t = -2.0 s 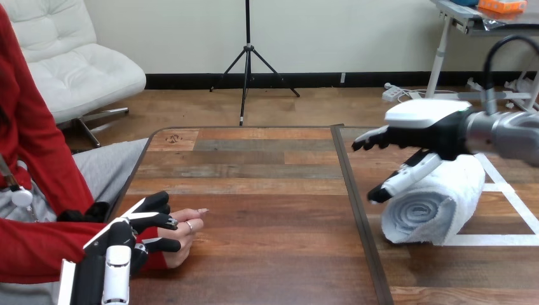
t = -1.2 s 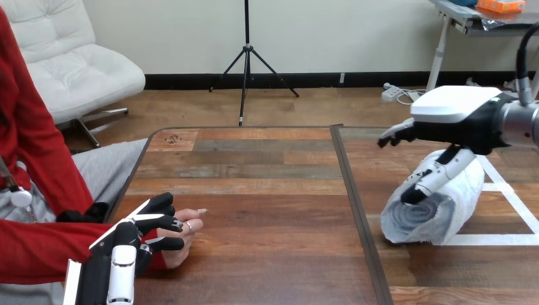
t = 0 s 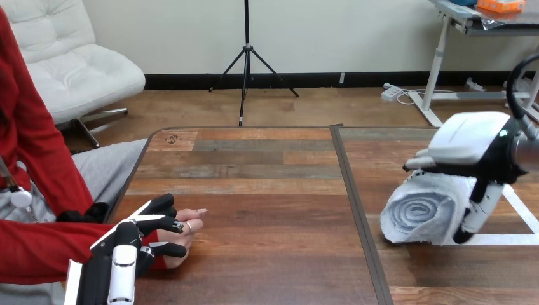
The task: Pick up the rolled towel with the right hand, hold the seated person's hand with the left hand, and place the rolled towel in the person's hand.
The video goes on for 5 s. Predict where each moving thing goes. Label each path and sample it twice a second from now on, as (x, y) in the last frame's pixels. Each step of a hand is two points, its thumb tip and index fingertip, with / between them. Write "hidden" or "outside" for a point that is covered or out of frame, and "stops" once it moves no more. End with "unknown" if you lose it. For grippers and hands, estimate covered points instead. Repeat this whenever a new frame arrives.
rolled white towel: (433, 199) (433, 199) (433, 199) (430, 200) (419, 201) stops
left robot hand: (185, 252)/(183, 228) (184, 249)/(183, 227) (184, 245)/(183, 227) (181, 241)/(181, 226) (176, 235)/(177, 223) (174, 236)/(174, 222) (173, 236)/(171, 221) (171, 236)/(168, 221) (170, 235)/(166, 221) (167, 236)/(164, 222) (168, 240)/(165, 225)
right robot hand: (457, 240)/(405, 168) (478, 245)/(408, 174) (494, 235)/(415, 169) (482, 238)/(403, 172) (442, 257)/(378, 189) (433, 252)/(377, 191) (426, 249)/(378, 193) (423, 248)/(381, 194) (421, 246)/(384, 195) (420, 244)/(387, 192) (418, 241)/(387, 188)

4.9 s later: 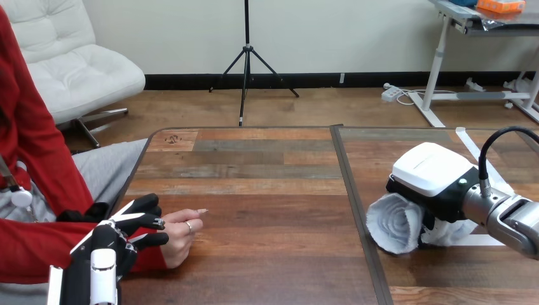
rolled white towel: (420, 206) (416, 201) (403, 160) (410, 114) (430, 102) (445, 132) (447, 149) (447, 149) (449, 151) (446, 153) (445, 155)
left robot hand: (168, 239)/(164, 225) (170, 242)/(166, 226) (174, 246)/(181, 230) (189, 239)/(186, 213) (203, 241)/(183, 198) (214, 246)/(179, 186) (222, 240)/(176, 163) (228, 233)/(172, 139) (226, 237)/(171, 139) (223, 239)/(174, 141) (219, 239)/(180, 143)
right robot hand: (419, 242)/(387, 190) (412, 237)/(385, 181) (391, 193)/(380, 131) (387, 145)/(398, 73) (401, 129)/(418, 56) (413, 150)/(433, 83) (415, 161)/(438, 99) (413, 160)/(439, 100) (415, 160)/(441, 102) (414, 163)/(439, 104) (413, 164)/(438, 106)

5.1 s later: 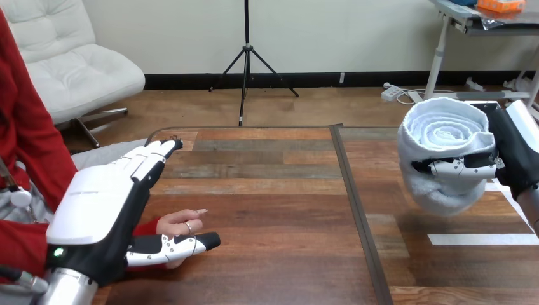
left robot hand: (218, 239)/(181, 143) (212, 254)/(186, 165) (203, 263)/(185, 184) (194, 269)/(180, 195) (187, 274)/(175, 202) (180, 278)/(170, 209) (178, 279)/(170, 210) (177, 280)/(170, 210) (175, 279)/(169, 210) (169, 276)/(164, 212) (162, 272)/(160, 215)
person's hand: (206, 211)/(198, 217) (206, 211)/(198, 217) (206, 211)/(198, 217) (207, 211)/(199, 217) (208, 212)/(200, 217) (214, 215)/(206, 219) (221, 213)/(213, 218) (230, 214)/(221, 218) (237, 215)/(228, 219) stops

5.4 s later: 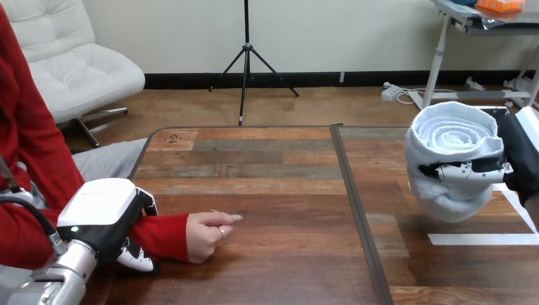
left robot hand: (157, 270)/(156, 217) (159, 269)/(157, 218) (163, 266)/(162, 217) (167, 265)/(164, 216) (170, 265)/(165, 216) (171, 263)/(163, 216) (170, 263)/(163, 217) (170, 263)/(163, 217) (171, 258)/(162, 212) (171, 249)/(161, 204) (172, 237)/(159, 192)
person's hand: (242, 217)/(232, 221) (244, 222)/(234, 224) (248, 225)/(238, 227) (249, 225)/(239, 227) (250, 225)/(240, 227) (247, 217)/(237, 222) (244, 215)/(235, 219) (244, 215)/(234, 219) (235, 206)/(228, 212) (220, 192)/(217, 200) (213, 174)/(213, 185)

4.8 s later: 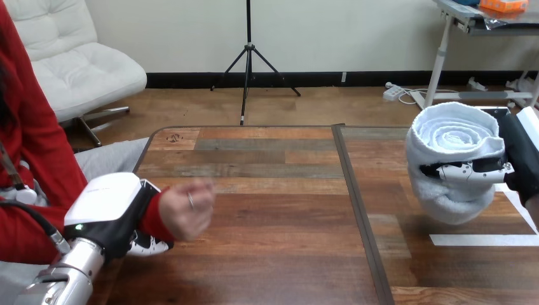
left robot hand: (172, 244)/(160, 200) (173, 226)/(158, 181) (177, 214)/(163, 170) (181, 211)/(167, 163) (181, 216)/(168, 164) (180, 220)/(169, 167) (180, 223)/(169, 169) (179, 224)/(168, 170) (177, 228)/(168, 173) (176, 233)/(167, 178) (175, 236)/(166, 181)
person's hand: (211, 183)/(211, 193) (216, 160)/(216, 172) (239, 165)/(228, 168) (242, 150)/(232, 156) (245, 154)/(236, 159) (245, 159)/(236, 164) (245, 160)/(236, 165) (244, 161)/(235, 166) (243, 170)/(235, 175) (242, 179)/(234, 183) (240, 183)/(233, 187)

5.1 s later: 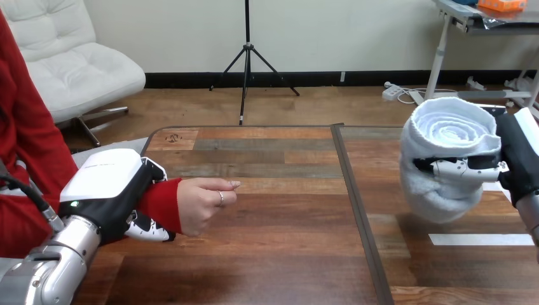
rolled white towel: (447, 158) (432, 158) (417, 157) (398, 155) (378, 153) (349, 161) (339, 164) (322, 168) (303, 172) (292, 159) (283, 149)
left robot hand: (174, 237)/(166, 181) (175, 238)/(166, 182) (175, 239)/(167, 183) (176, 240)/(168, 183) (178, 240)/(170, 184) (182, 245)/(173, 189) (185, 247)/(176, 190) (192, 245)/(182, 189) (199, 242)/(189, 186) (203, 235)/(192, 179) (207, 229)/(195, 174)
right robot hand: (414, 163)/(441, 108) (399, 160)/(428, 106) (385, 157)/(415, 104) (368, 154)/(398, 103) (348, 151)/(379, 101) (320, 158)/(350, 110) (310, 160)/(339, 113) (294, 163)/(324, 115) (275, 168)/(305, 117) (264, 160)/(294, 105) (254, 153)/(285, 96)
person's hand: (240, 184)/(232, 188) (240, 184)/(232, 188) (240, 185)/(232, 189) (240, 183)/(248, 197) (239, 176)/(264, 206) (240, 174)/(275, 219) (243, 175)/(279, 223) (247, 172)/(284, 220) (251, 167)/(290, 216) (247, 158)/(294, 208) (243, 152)/(298, 202)

